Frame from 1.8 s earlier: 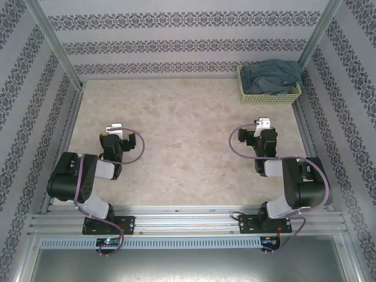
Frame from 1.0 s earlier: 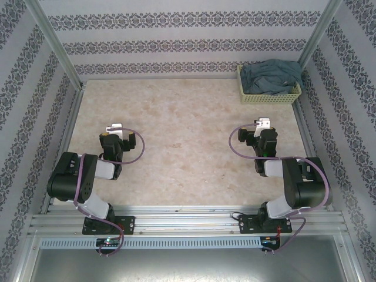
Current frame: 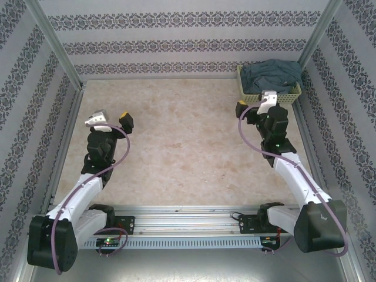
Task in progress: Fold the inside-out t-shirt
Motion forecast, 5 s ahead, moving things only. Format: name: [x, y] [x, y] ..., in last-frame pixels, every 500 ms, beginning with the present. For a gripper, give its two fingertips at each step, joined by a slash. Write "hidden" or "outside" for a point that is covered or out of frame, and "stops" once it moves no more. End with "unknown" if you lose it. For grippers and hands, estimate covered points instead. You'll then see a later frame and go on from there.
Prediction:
dark grey-blue t-shirt: [271, 77] [271, 77] [271, 77] [271, 77] [269, 77] [266, 78] [264, 79] [261, 81] [258, 78] [258, 70] [217, 114]
light green plastic basket: [269, 84] [269, 84] [269, 84] [269, 84] [265, 85] [262, 86] [260, 86] [259, 86] [259, 88] stops
robot's left gripper: [105, 118]/[125, 113] [113, 133]/[129, 124] [115, 137]/[131, 128] [117, 137]/[133, 128] [116, 135]/[133, 127] [115, 133]/[132, 126] [117, 136]/[133, 129] [119, 138]/[135, 131] [125, 142]/[139, 134] [129, 144]/[143, 137] [136, 145]/[149, 140]
robot's right gripper: [242, 102]/[264, 101] [255, 84]/[274, 91] [260, 81]/[278, 88] [257, 85]/[273, 90] [256, 88]/[256, 88] [261, 59]/[261, 59] [263, 59]/[263, 59] [256, 53]/[256, 53] [277, 40]/[277, 40] [276, 10]/[276, 10] [217, 28]/[218, 28]

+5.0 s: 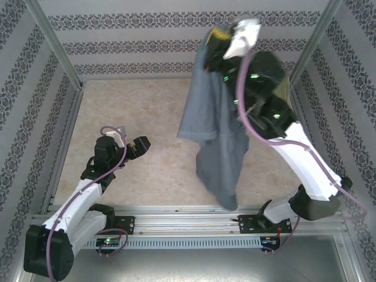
dark grey-blue t-shirt: [217, 114] [189, 166] [189, 147] [193, 127] [182, 127] [179, 151] stops
robot's left gripper: [136, 145]/[149, 140] [143, 151]/[155, 148] [163, 158]/[175, 157] [155, 136]/[155, 136] [125, 113]/[125, 113] [141, 165]/[150, 163] [119, 160]/[134, 152] [129, 157]/[138, 150] [135, 147]/[135, 146] [126, 148]/[134, 143] [124, 155]/[135, 149]
robot's right gripper: [215, 30]/[216, 30] [185, 102]/[185, 102] [182, 70]/[183, 70] [233, 69]/[233, 69] [242, 99]/[242, 99] [234, 143]/[243, 149] [233, 147]/[242, 153] [231, 149]/[240, 155] [235, 146]/[235, 146] [230, 147]/[239, 152] [231, 150]/[235, 152]

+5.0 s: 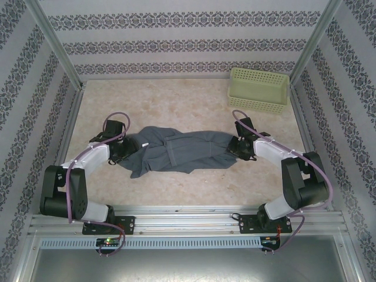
dark grey-blue t-shirt: [178, 152] [178, 152] [180, 150] [189, 133] [191, 163] [191, 163] [191, 163] [191, 163] [191, 163] [180, 159] [173, 159]
robot's left gripper: [124, 155]/[135, 149] [130, 153]/[133, 151] [129, 142]/[129, 142] [121, 125]/[121, 125] [137, 162]/[140, 160] [159, 154]/[173, 154] [187, 160]/[197, 162] [186, 161]/[197, 162] [192, 159]/[193, 159] [169, 129]/[169, 129] [118, 145]/[119, 145]
robot's right gripper: [231, 150]/[235, 152] [233, 149]/[233, 149] [236, 146]/[236, 146] [277, 94]/[277, 94] [214, 73]/[214, 73] [236, 117]/[243, 119] [240, 138]/[249, 142] [239, 140]/[249, 144] [240, 143]/[250, 147] [238, 144]/[249, 149] [219, 150]/[232, 153]

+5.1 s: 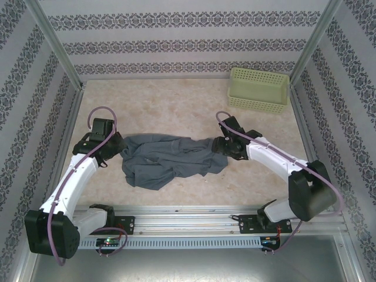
dark grey-blue t-shirt: [172, 159] [172, 159] [183, 137] [186, 128] [174, 113] [170, 109] [170, 118] [170, 130] [171, 141] stops
robot's left gripper: [119, 145]/[119, 145] [117, 140]/[117, 140] [91, 104]/[91, 104] [71, 88]/[71, 88] [84, 82]/[84, 82] [17, 78]/[17, 78] [80, 62]/[80, 62] [102, 90]/[102, 90] [100, 83]/[111, 76] [118, 105]/[131, 97] [133, 156]/[148, 153]
robot's right gripper: [217, 148]/[229, 151] [220, 149]/[224, 150] [250, 101]/[250, 101] [251, 68]/[251, 68] [228, 67]/[228, 67] [269, 56]/[269, 56] [232, 44]/[232, 44] [200, 77]/[200, 77] [206, 69]/[220, 71] [202, 96]/[218, 98] [199, 161]/[215, 162]

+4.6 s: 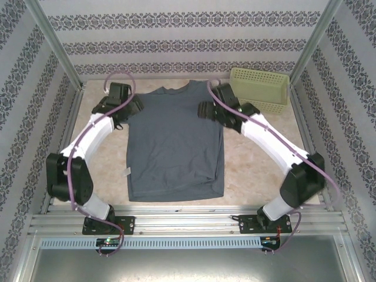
dark grey-blue t-shirt: [171, 141] [171, 141] [171, 141] [171, 141] [171, 141] [171, 141] [172, 139] [173, 138] [173, 136] [173, 132] [173, 127]
robot's left gripper: [123, 111]/[137, 104] [133, 165]/[148, 162] [141, 173]/[156, 171] [165, 174]/[179, 181] [175, 169]/[182, 173] [174, 159]/[174, 159] [172, 145]/[172, 145] [169, 138]/[169, 138] [168, 130]/[168, 130] [170, 116]/[170, 116] [169, 115]/[169, 115]
robot's right gripper: [203, 109]/[219, 111] [198, 166]/[213, 167] [192, 172]/[197, 172] [191, 161]/[191, 161] [191, 155]/[191, 155] [190, 154]/[192, 154] [170, 177]/[177, 174] [165, 179]/[175, 175] [169, 160]/[182, 158] [165, 148]/[184, 147] [170, 132]/[187, 137]

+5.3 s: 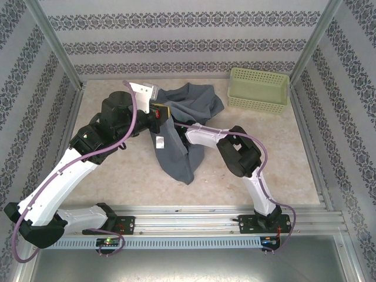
dark grey-blue t-shirt: [173, 124] [172, 121] [171, 122] [167, 138] [166, 152] [168, 150] [171, 153] [171, 153] [169, 151] [169, 153] [169, 156]
robot's left gripper: [168, 108]/[169, 108] [170, 108]/[170, 108] [158, 98]/[159, 98] [126, 96]/[126, 96] [132, 122]/[132, 122] [126, 139]/[126, 139] [127, 138]/[138, 132] [162, 150]/[177, 150] [169, 140]/[169, 140] [137, 130]/[137, 130] [150, 140]/[150, 140]
robot's right gripper: [169, 128]/[185, 134] [169, 122]/[185, 128] [177, 130]/[181, 131] [173, 151]/[173, 151] [171, 154]/[171, 154] [193, 138]/[193, 138] [207, 147]/[207, 147] [201, 147]/[201, 147] [203, 147]/[203, 147] [216, 150]/[218, 150] [182, 137]/[198, 134]

